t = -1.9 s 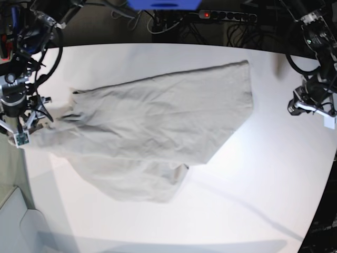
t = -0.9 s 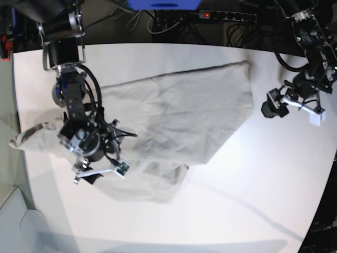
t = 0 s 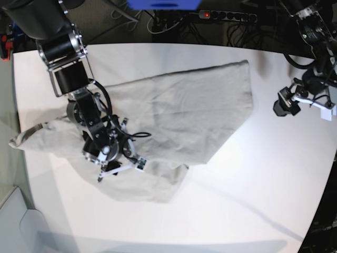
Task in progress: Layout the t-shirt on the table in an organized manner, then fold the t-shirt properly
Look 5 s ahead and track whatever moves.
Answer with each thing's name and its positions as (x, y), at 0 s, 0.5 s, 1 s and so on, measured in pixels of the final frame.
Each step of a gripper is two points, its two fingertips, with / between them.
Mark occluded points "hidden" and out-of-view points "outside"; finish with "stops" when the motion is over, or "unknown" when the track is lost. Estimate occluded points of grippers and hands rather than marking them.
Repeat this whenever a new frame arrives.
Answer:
grey t-shirt: (150, 129) (147, 130) (147, 130) (147, 130) (146, 131) (145, 133) (145, 134) (142, 122) (140, 121) stops
robot's left gripper: (298, 99)/(277, 113) (299, 99)/(279, 113) (299, 98)/(279, 112) (300, 98)/(279, 112) (300, 96)/(279, 110) (308, 93)/(289, 109) (310, 94)/(290, 109) (313, 118)/(293, 134) (248, 166)/(232, 183) (189, 192)/(164, 202) (171, 178)/(145, 187)
robot's right gripper: (125, 147)/(119, 161) (117, 147)/(116, 149) (118, 155)/(112, 168) (113, 151)/(104, 166) (113, 150)/(106, 163) (111, 147)/(106, 157) (110, 149)/(109, 150) (97, 147)/(96, 149) (99, 123)/(99, 124) (105, 119)/(104, 120) (99, 122)/(99, 123)

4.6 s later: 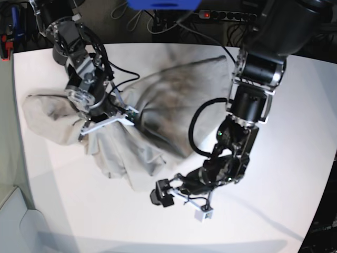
grey t-shirt: (139, 121) (138, 121) (138, 120) (138, 121) (140, 130) (142, 143) (142, 139) (139, 136) (134, 133) (133, 133) (133, 130)
robot's left gripper: (182, 194)/(156, 201) (166, 177)/(139, 183) (165, 179)/(136, 179) (149, 167)/(143, 167) (159, 202)/(158, 202) (141, 214)/(140, 213) (146, 213)/(145, 212) (164, 217)/(142, 207) (209, 146)/(188, 136) (220, 134)/(220, 134) (216, 124)/(216, 124)
robot's right gripper: (105, 118)/(104, 120) (99, 122)/(99, 123) (106, 121)/(105, 122) (106, 120)/(105, 122) (109, 123)/(109, 124) (107, 121)/(106, 122) (105, 115)/(105, 116) (96, 116)/(96, 117) (83, 121)/(82, 122) (83, 121)/(83, 121) (78, 127)/(77, 128)

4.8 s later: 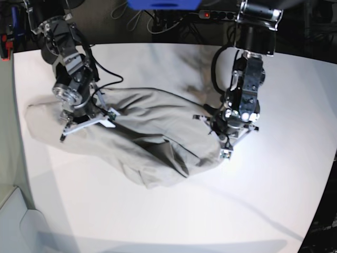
grey t-shirt: (133, 133) (132, 125) (132, 117) (131, 112) (130, 111) (129, 110) (129, 109) (130, 110) (137, 121) (144, 134) (143, 131)
robot's left gripper: (217, 132)/(217, 132) (215, 86)/(215, 86) (218, 89)/(218, 89) (217, 86)/(217, 86) (218, 84)/(218, 84) (217, 82)/(217, 82) (215, 82)/(215, 82) (214, 81)/(214, 81) (214, 79)/(214, 79) stops
robot's right gripper: (84, 121)/(83, 122) (71, 135)/(71, 136) (73, 140)/(72, 141) (77, 124)/(68, 137) (114, 159)/(105, 174) (162, 160)/(156, 174) (167, 137)/(161, 151) (168, 150)/(167, 151) (150, 198)/(148, 199) (176, 201)/(175, 203) (183, 187)/(175, 198)

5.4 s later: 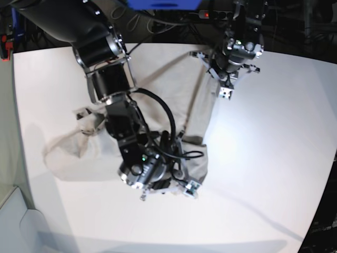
grey t-shirt: (143, 130) (143, 130) (144, 128) (145, 126) (146, 125) (149, 125) (151, 128) (153, 124) (155, 120) stops
robot's left gripper: (214, 75)/(214, 75) (210, 106)/(210, 106) (202, 111)/(202, 111) (207, 104)/(207, 104) (209, 102)/(209, 102) (224, 94)/(224, 94) (247, 94)/(247, 94) (228, 145)/(228, 145) (206, 143)/(206, 143) (245, 128)/(245, 128) (271, 124)/(271, 124)
robot's right gripper: (180, 164)/(172, 176) (152, 154)/(144, 165) (158, 154)/(150, 167) (170, 142)/(162, 153) (164, 158)/(163, 158) (136, 194)/(135, 194) (131, 198)/(131, 198) (131, 177)/(130, 177) (127, 174)/(126, 174) (127, 176)/(127, 176) (148, 170)/(148, 171)

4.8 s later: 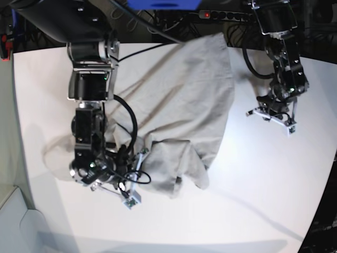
grey t-shirt: (156, 120) (156, 120) (159, 120) (174, 120) (172, 120) (163, 119) (154, 117) (150, 118) (197, 115) stops
robot's left gripper: (264, 117)/(264, 117) (239, 136)/(239, 136) (208, 117)/(207, 117) (265, 116)/(264, 116) (267, 110)/(267, 110) (270, 120)/(270, 120) (240, 122)/(240, 122) (217, 108)/(217, 108) (279, 106)/(279, 106) (278, 106)/(278, 106) (278, 103)/(278, 103)
robot's right gripper: (136, 175)/(136, 175) (148, 166)/(138, 174) (111, 179)/(99, 188) (99, 169)/(87, 177) (107, 158)/(97, 165) (83, 137)/(73, 139) (71, 147)/(60, 150) (84, 168)/(75, 173) (95, 169)/(95, 169) (144, 172)/(136, 178) (155, 193)/(144, 197)

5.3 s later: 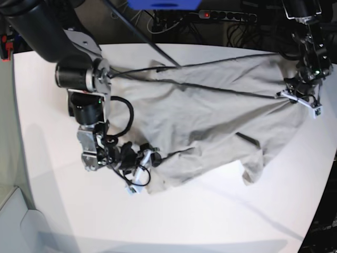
grey t-shirt: (202, 112) (206, 110) (209, 108) (213, 105) (224, 98) (227, 97) (229, 97) (229, 97) (234, 94) (244, 87) (242, 86)
robot's left gripper: (290, 98)/(290, 98) (298, 97)/(298, 97) (314, 97)/(314, 97) (315, 117)/(315, 117) (251, 122)/(251, 122) (271, 109)/(271, 109) (278, 105)/(278, 105) (265, 107)/(265, 107) (252, 108)/(252, 108) stops
robot's right gripper: (160, 160)/(150, 163) (164, 150)/(156, 155) (155, 175)/(146, 181) (165, 145)/(157, 150) (173, 124)/(166, 132) (165, 152)/(157, 160) (182, 158)/(175, 165) (192, 172)/(184, 178) (194, 134)/(187, 138) (216, 84)/(210, 93) (194, 123)/(187, 132)

